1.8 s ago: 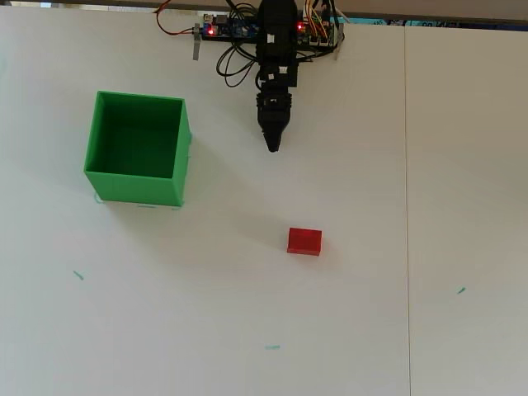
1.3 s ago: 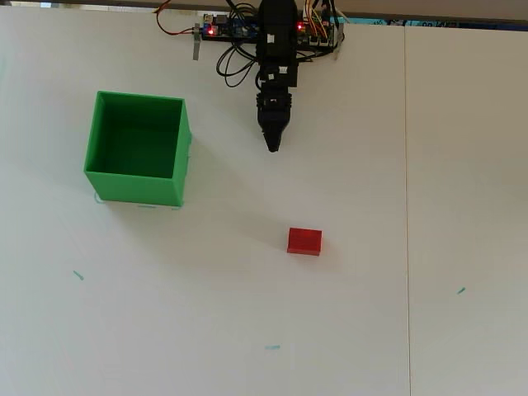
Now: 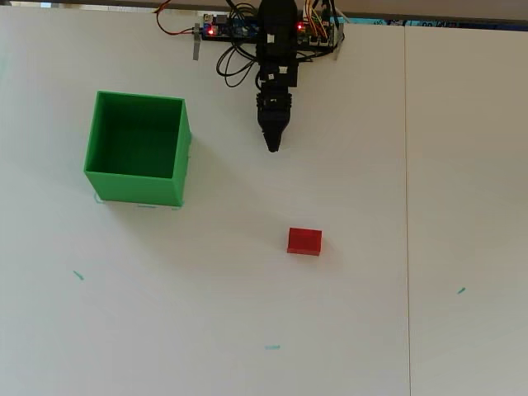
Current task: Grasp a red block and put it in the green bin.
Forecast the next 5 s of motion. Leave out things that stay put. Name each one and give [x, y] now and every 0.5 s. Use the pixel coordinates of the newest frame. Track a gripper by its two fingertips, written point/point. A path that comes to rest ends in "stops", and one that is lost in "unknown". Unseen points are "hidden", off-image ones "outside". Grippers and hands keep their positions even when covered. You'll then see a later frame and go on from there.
black gripper: [273, 150]/[273, 148] [273, 150]/[273, 148] [276, 153]/[276, 150] [285, 168]/[285, 166] [285, 189]/[285, 186] [284, 209]/[284, 206] [284, 212]/[284, 209] [286, 225]/[286, 220] [290, 240]/[290, 233] [313, 246]/[311, 239] [317, 244]/[317, 238]

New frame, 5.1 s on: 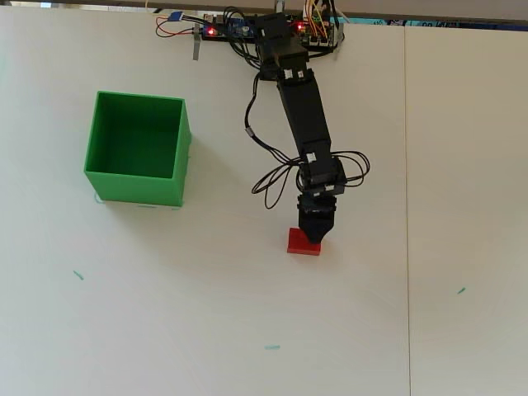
red block: [304, 242] [304, 242] [304, 242] [304, 242] [299, 245] [257, 200] [189, 142] [147, 124] [136, 151] [151, 170] [151, 170]
black gripper: [315, 243]/[315, 238] [299, 254]/[302, 238] [305, 260]/[307, 238] [311, 265]/[311, 234] [304, 262]/[305, 236] [259, 214]/[262, 193] [185, 156]/[194, 137] [138, 131]/[155, 115] [131, 125]/[156, 113] [161, 92]/[181, 90] [208, 75]/[224, 77]

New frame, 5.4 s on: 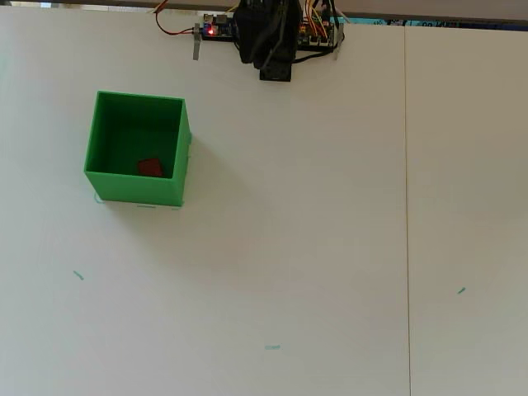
black gripper: [245, 62]/[258, 67] [245, 134]/[258, 126] [254, 146]/[266, 137] [260, 153]/[271, 145] [262, 151]/[272, 146] [263, 151]/[273, 144] [266, 151]/[272, 146] [269, 151]/[272, 148] stops

